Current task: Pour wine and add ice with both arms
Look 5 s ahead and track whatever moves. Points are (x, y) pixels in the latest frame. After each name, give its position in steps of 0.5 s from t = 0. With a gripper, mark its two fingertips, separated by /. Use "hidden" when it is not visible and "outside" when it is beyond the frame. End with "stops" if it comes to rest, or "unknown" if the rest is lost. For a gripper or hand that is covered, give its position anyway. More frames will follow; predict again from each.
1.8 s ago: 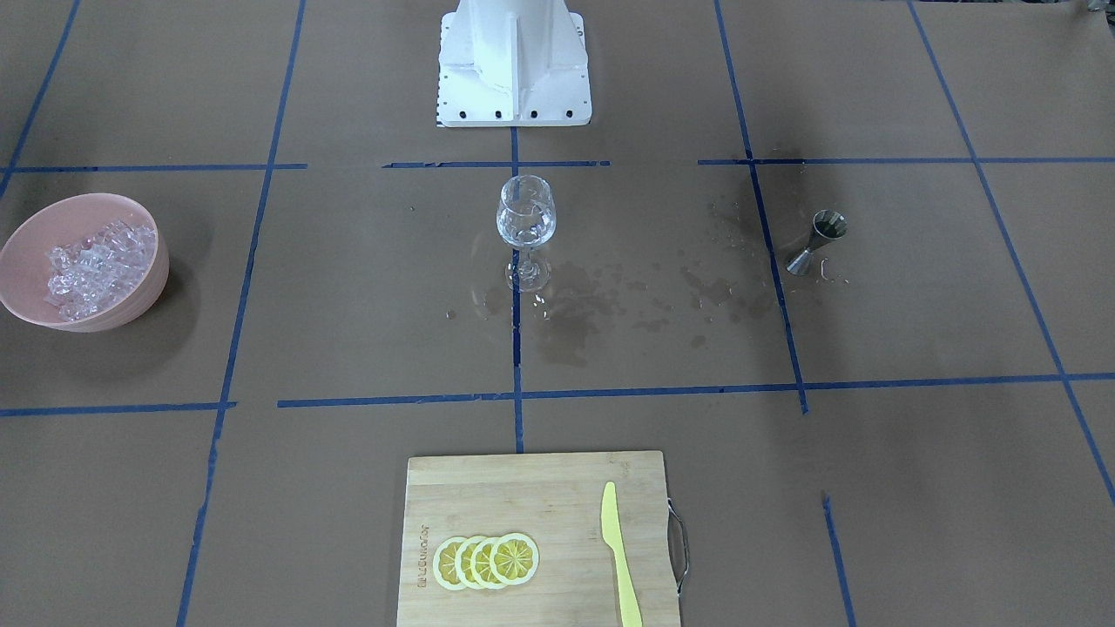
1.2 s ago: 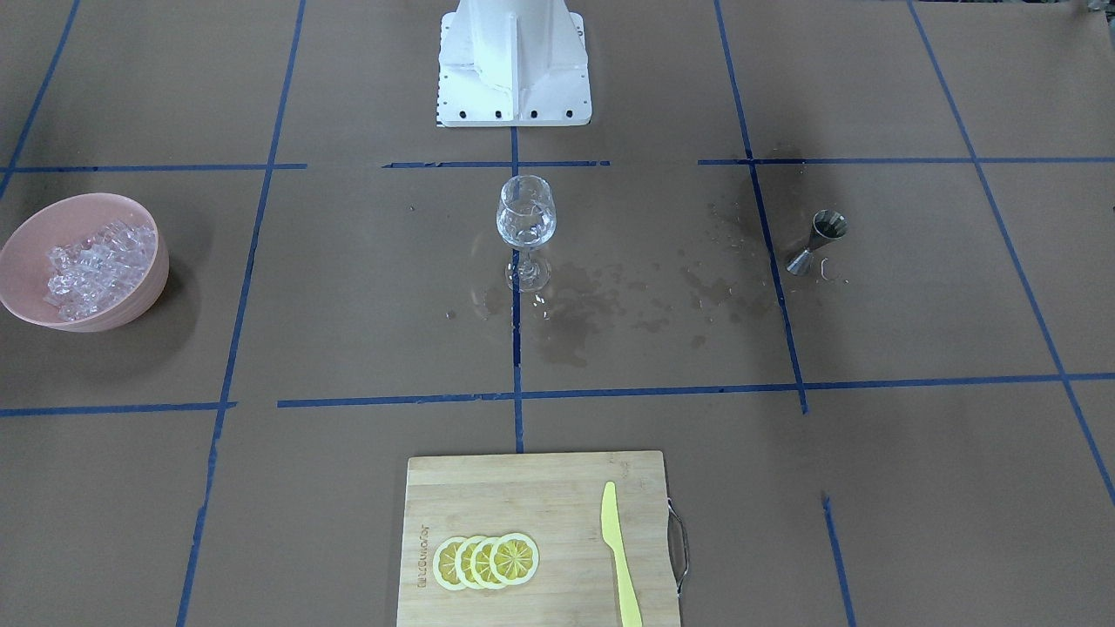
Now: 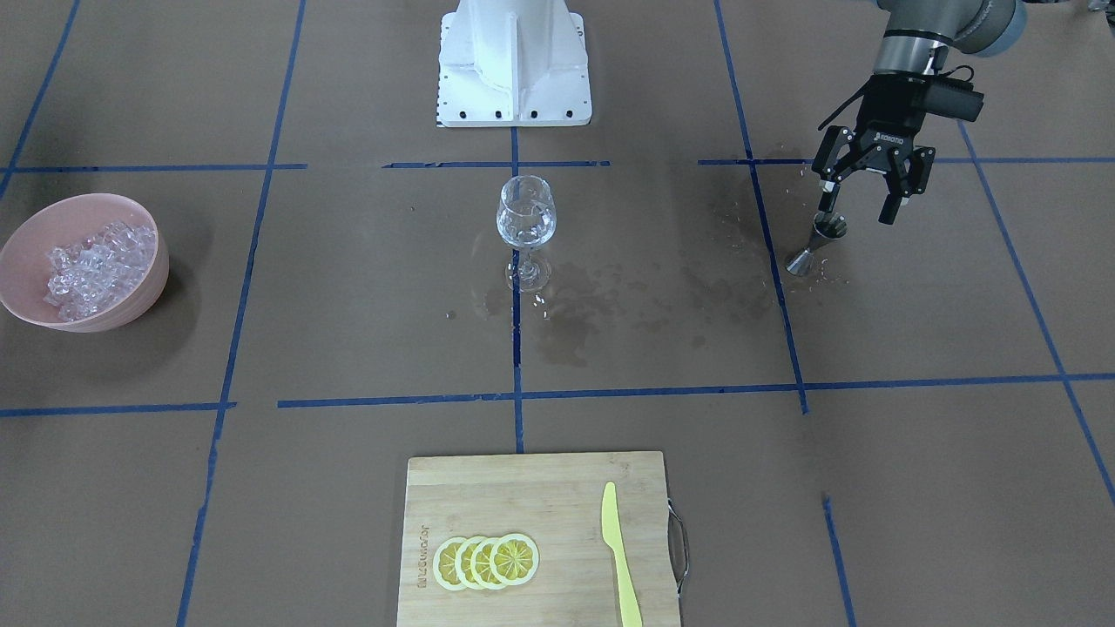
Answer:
robot's left gripper: (884, 225)/(828, 213) (860, 211)/(804, 202) (860, 214)/(805, 208) (854, 225)/(799, 221) (855, 235)/(800, 232) (843, 245)/(791, 243) (833, 251)/(792, 250) (829, 256)/(800, 255) stops

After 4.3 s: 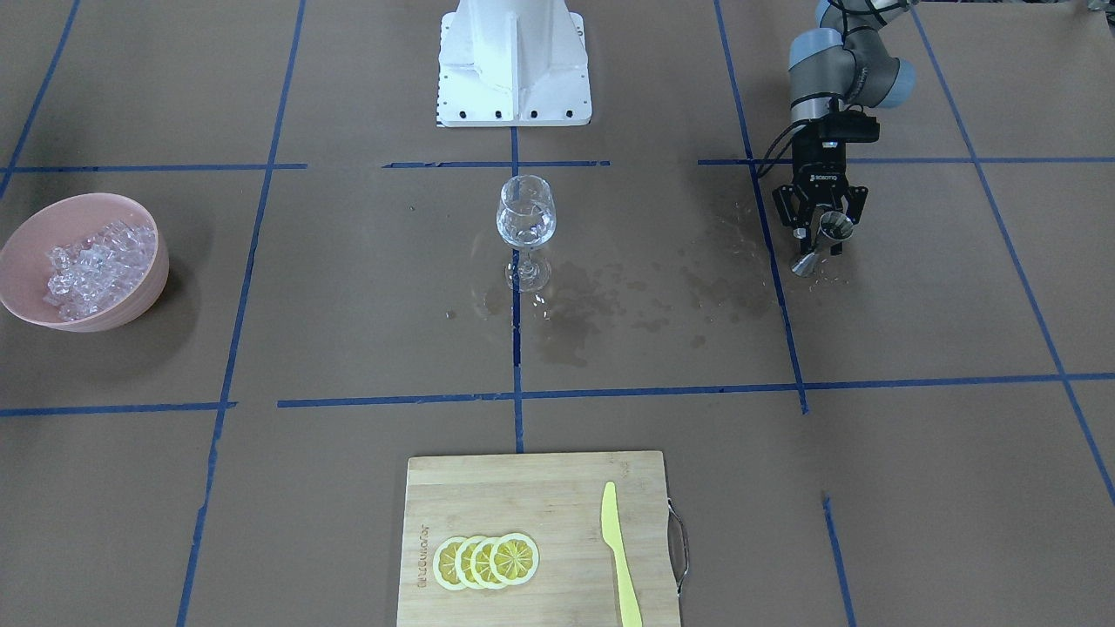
steel jigger: (824, 244) (824, 244) (826, 244) (827, 244) (816, 230) (790, 215) (748, 202) (700, 192) (652, 182) (625, 179) (606, 179)
robot's left gripper: (837, 255)/(808, 255) (837, 255)/(809, 255) (831, 256)/(812, 256) (828, 256)/(815, 257) (819, 246)/(805, 245) (797, 230)/(783, 229) (748, 217)/(733, 215) (692, 207)/(676, 204) (653, 199)/(637, 196) (629, 197)/(613, 196) (614, 195)/(599, 195)

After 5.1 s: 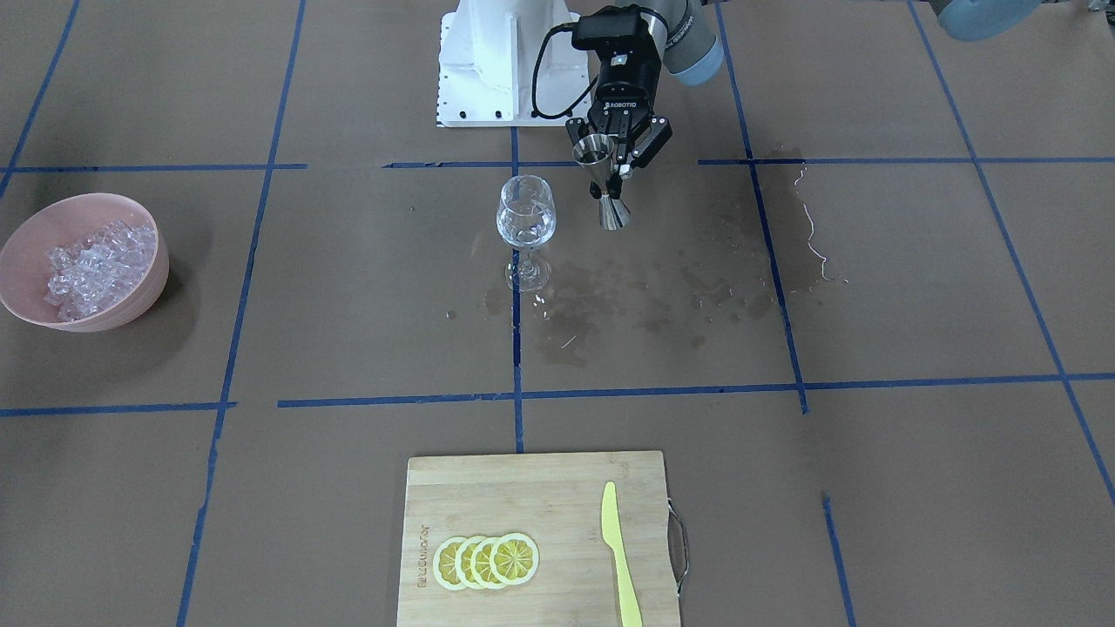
steel jigger: (603, 179) (595, 182) (587, 185) (579, 190) (577, 193) (576, 195) (576, 198) (579, 198) (582, 197) stops
robot's left gripper: (613, 196)/(598, 196) (602, 195)/(588, 196) (601, 199)/(588, 202) (591, 203)/(580, 206) (584, 204)/(575, 208) (585, 206)/(577, 211) (585, 207)/(579, 212) (590, 207)/(585, 213) (594, 204)/(590, 211) stops

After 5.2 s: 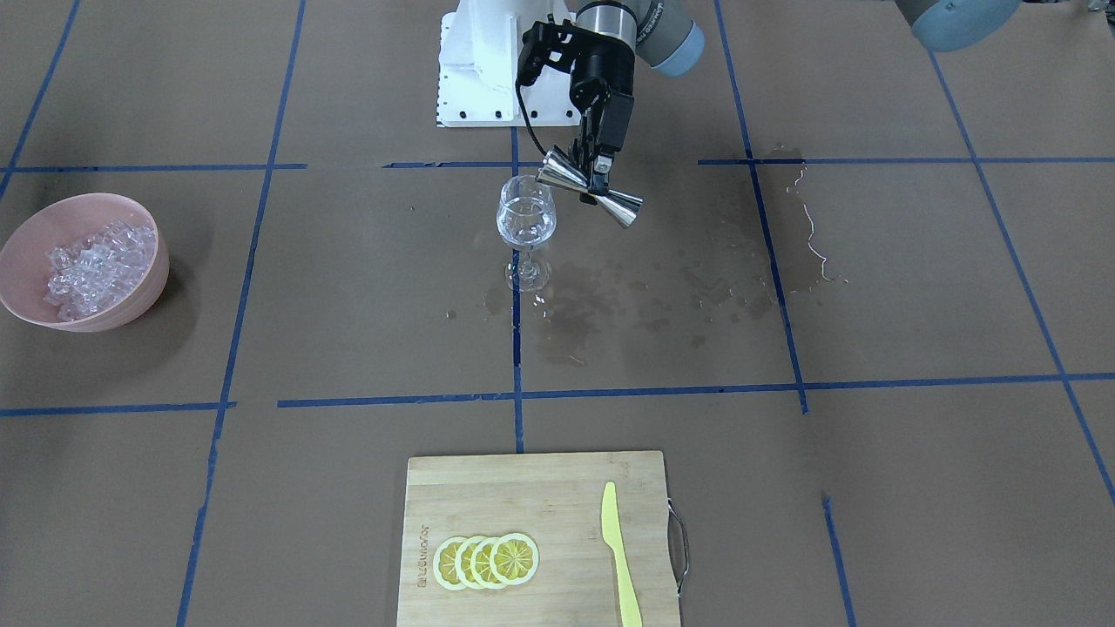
steel jigger: (589, 186) (645, 190) (702, 193) (758, 197) (793, 205) (806, 212) (815, 220) (823, 225) (830, 227) (837, 228) (848, 237)
clear ice cube: (98, 258) (98, 258) (98, 258) (98, 258) (98, 258) (98, 258) (98, 258) (98, 258) (98, 258) (98, 258) (122, 264)
robot's left gripper: (600, 194)/(593, 201) (633, 188)/(620, 194) (693, 199)/(676, 201) (760, 212)/(744, 210) (793, 220)/(779, 216) (815, 238)/(801, 234) (819, 242)/(805, 238) (819, 242)/(805, 239) (820, 243)/(806, 239) (839, 246)/(826, 243) (847, 255)/(835, 252)
robot's right gripper: outside outside outside outside (70, 263)/outside (104, 249)/(37, 257) (119, 250)/(59, 254) (127, 266)/(72, 270) (108, 269)/(91, 270) (113, 257)/(96, 259) (126, 265)/(108, 268)

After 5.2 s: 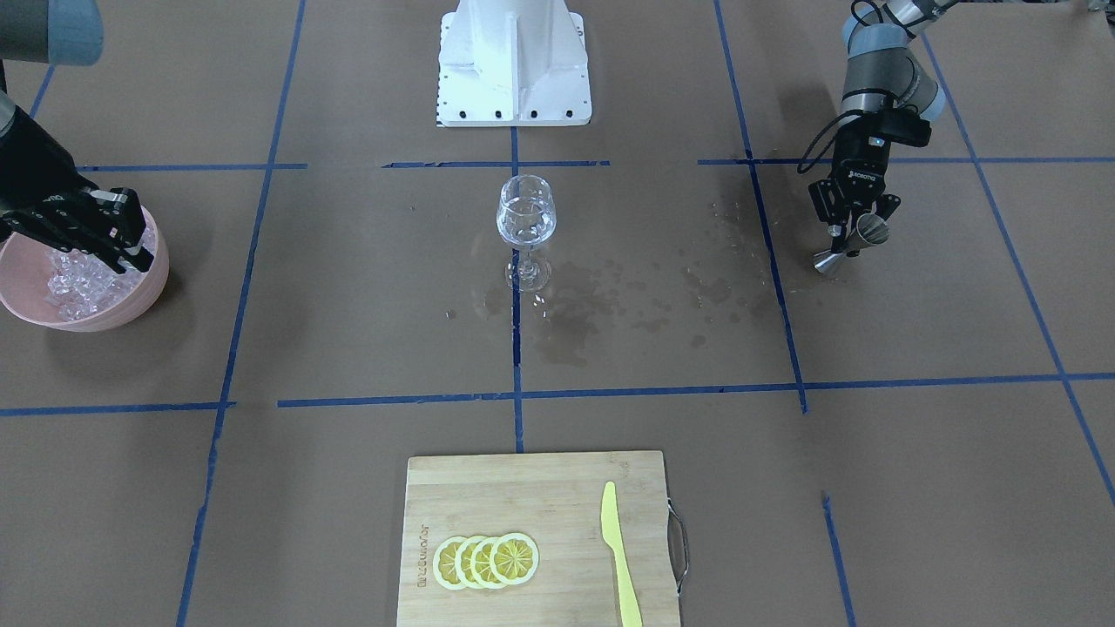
clear ice cube: (134, 266) (210, 260) (276, 240) (341, 219) (406, 198) (461, 191) (514, 186) (529, 188) (525, 194) (524, 210) (524, 223)
robot's left gripper: (851, 256)/(839, 254) (866, 257)/(853, 254) (869, 259)/(856, 257) (871, 259)/(856, 257) (894, 253)/(840, 245) (906, 246)/(851, 235) (910, 232)/(856, 218) (920, 217)/(865, 201) (917, 212)/(861, 195) (932, 213)/(876, 195) (998, 215)/(937, 194)
robot's right gripper: (151, 270)/(133, 271) (236, 264)/(218, 264) (309, 247)/(290, 246) (362, 229)/(343, 229) (426, 205)/(407, 204) (492, 184)/(473, 182) (539, 187)/(521, 184) (549, 195)/(531, 192) (537, 199)/(519, 196) (551, 197)/(488, 185) (444, 188)/(375, 178)

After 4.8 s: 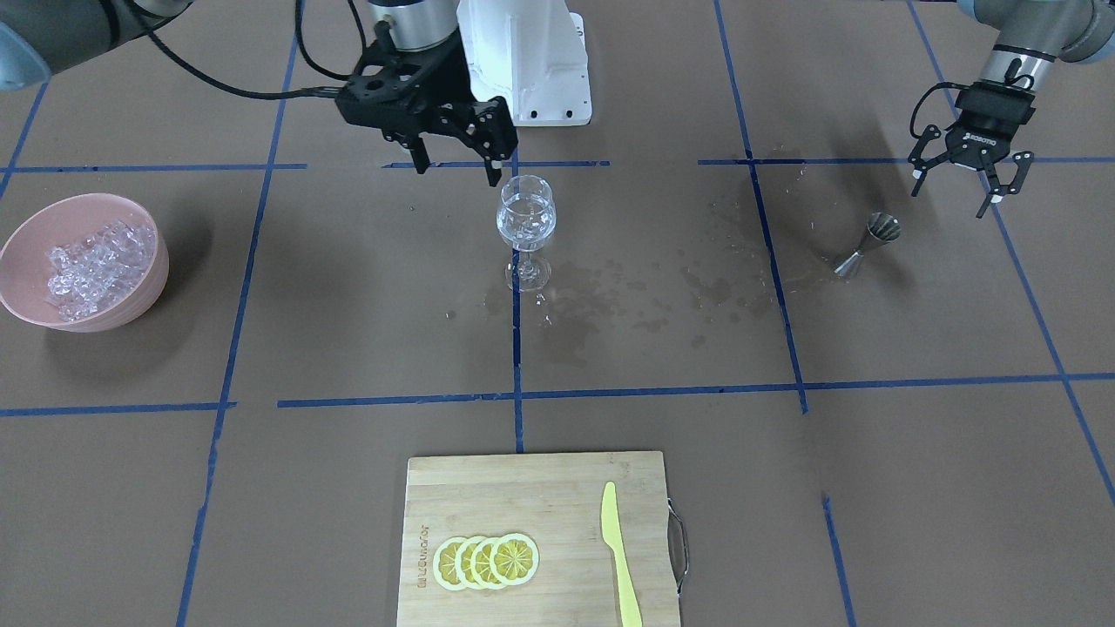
robot's left gripper: (974, 216)/(914, 197) (1045, 209)/(983, 182) (1095, 222)/(1033, 192) outside/(1071, 244) outside/(1085, 231) outside outside outside outside outside outside
robot's right gripper: (495, 186)/(428, 175) (350, 203)/(277, 195) (208, 225)/(125, 221) (91, 228)/outside outside outside outside outside outside stops

